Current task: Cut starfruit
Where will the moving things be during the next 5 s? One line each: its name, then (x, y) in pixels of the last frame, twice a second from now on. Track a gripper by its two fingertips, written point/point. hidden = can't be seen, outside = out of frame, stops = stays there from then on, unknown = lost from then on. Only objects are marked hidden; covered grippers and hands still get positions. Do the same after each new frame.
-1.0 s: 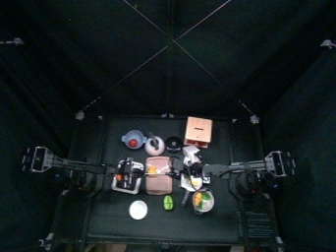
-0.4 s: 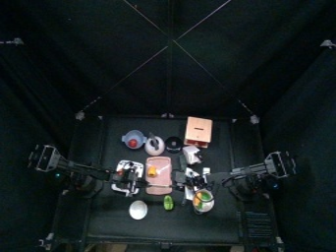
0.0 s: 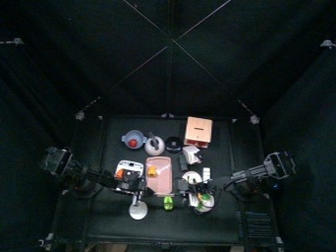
toy knife: (164, 195) (165, 200) (166, 202) stops
left gripper: (156, 194)/(155, 196) (158, 198)/(156, 201) (159, 200)/(158, 203) (159, 200)/(158, 203) (159, 200)/(158, 203) (159, 200)/(158, 203) (159, 199)/(158, 201) (159, 199)/(158, 201) (159, 200)/(158, 202) stops
right gripper: (174, 194)/(174, 196) (174, 199)/(174, 201) stops

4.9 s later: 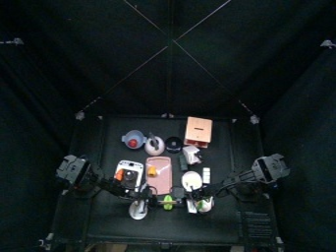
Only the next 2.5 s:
green starfruit half: (168, 206) (168, 210) (168, 215) stops

